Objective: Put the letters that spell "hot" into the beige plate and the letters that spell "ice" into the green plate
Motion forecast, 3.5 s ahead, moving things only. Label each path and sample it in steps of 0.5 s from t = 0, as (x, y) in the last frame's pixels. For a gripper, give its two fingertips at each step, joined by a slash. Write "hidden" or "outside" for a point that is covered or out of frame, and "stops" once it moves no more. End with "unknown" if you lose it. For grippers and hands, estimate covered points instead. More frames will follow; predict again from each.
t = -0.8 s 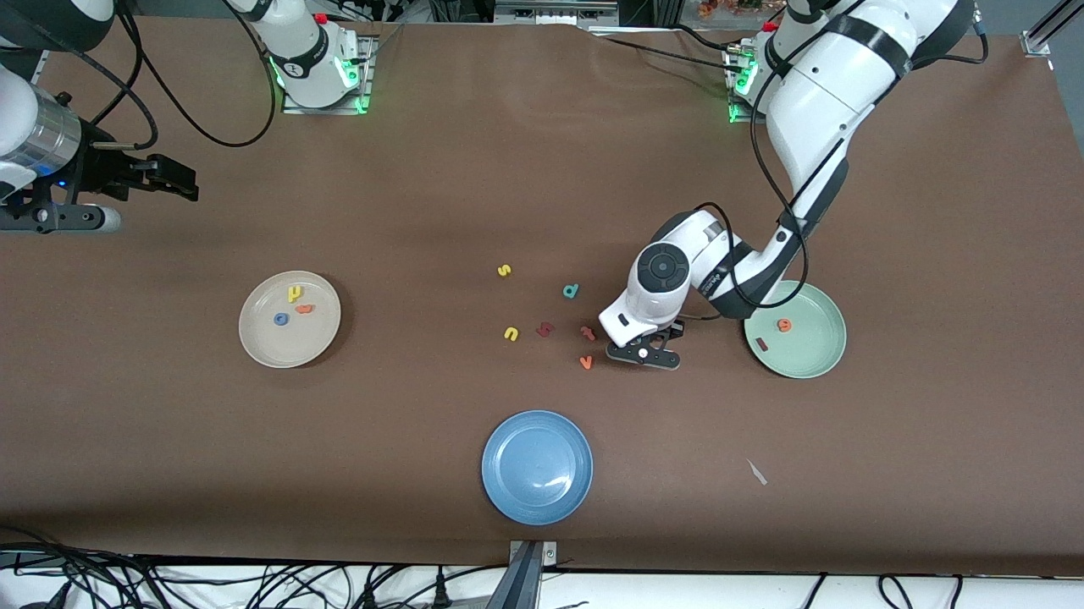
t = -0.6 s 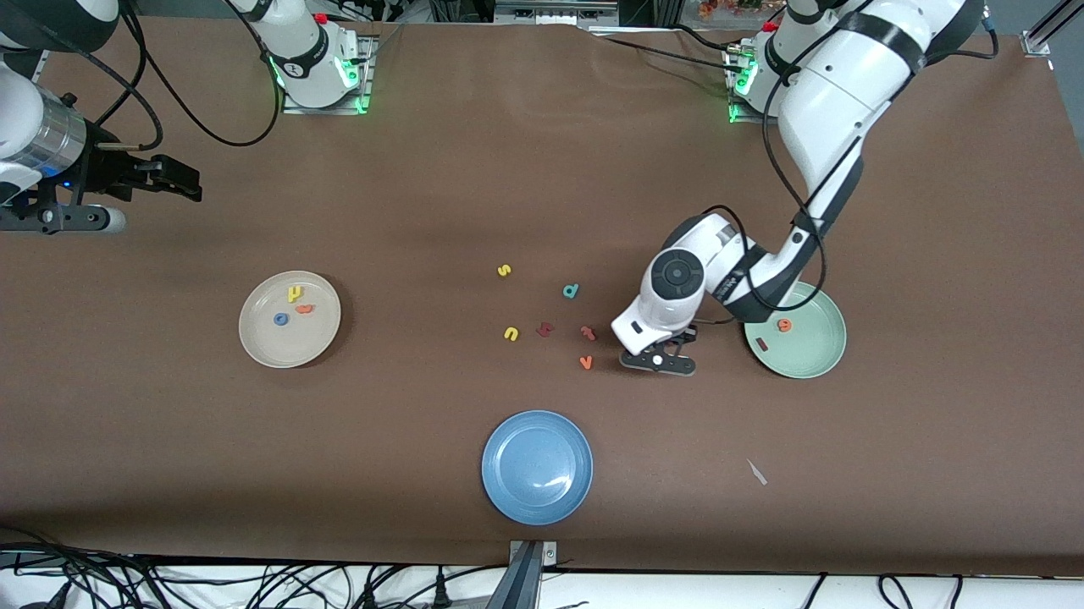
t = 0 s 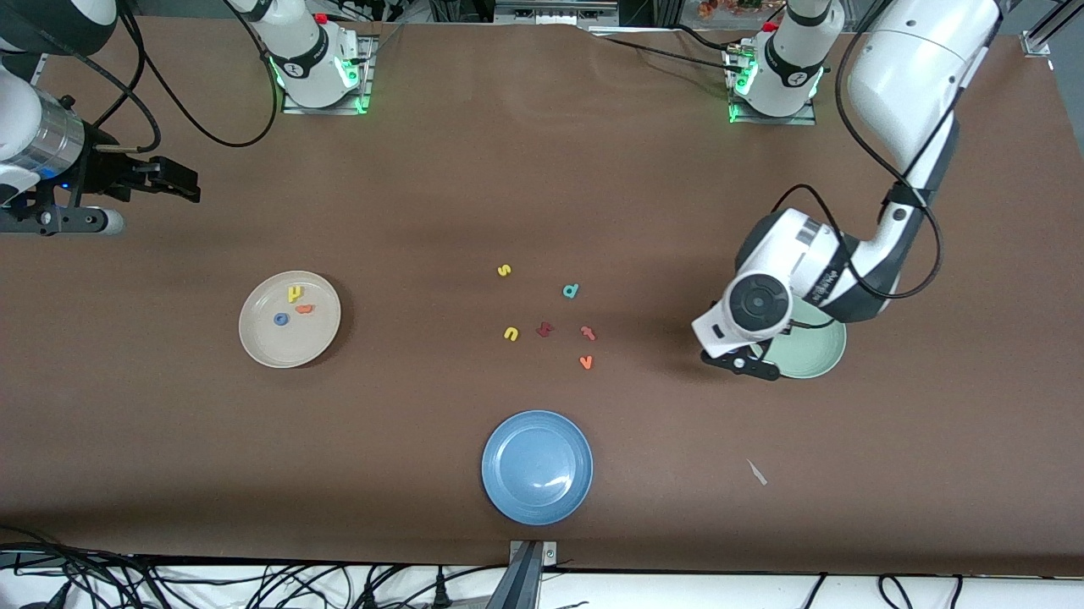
robot's left gripper: (740, 320)/(753, 323) (776, 312)/(794, 316) (721, 303)/(768, 317) (762, 278)/(825, 289) (817, 260)/(887, 273) (900, 215)/(978, 226) (887, 187)/(966, 195) (885, 183)/(959, 190)

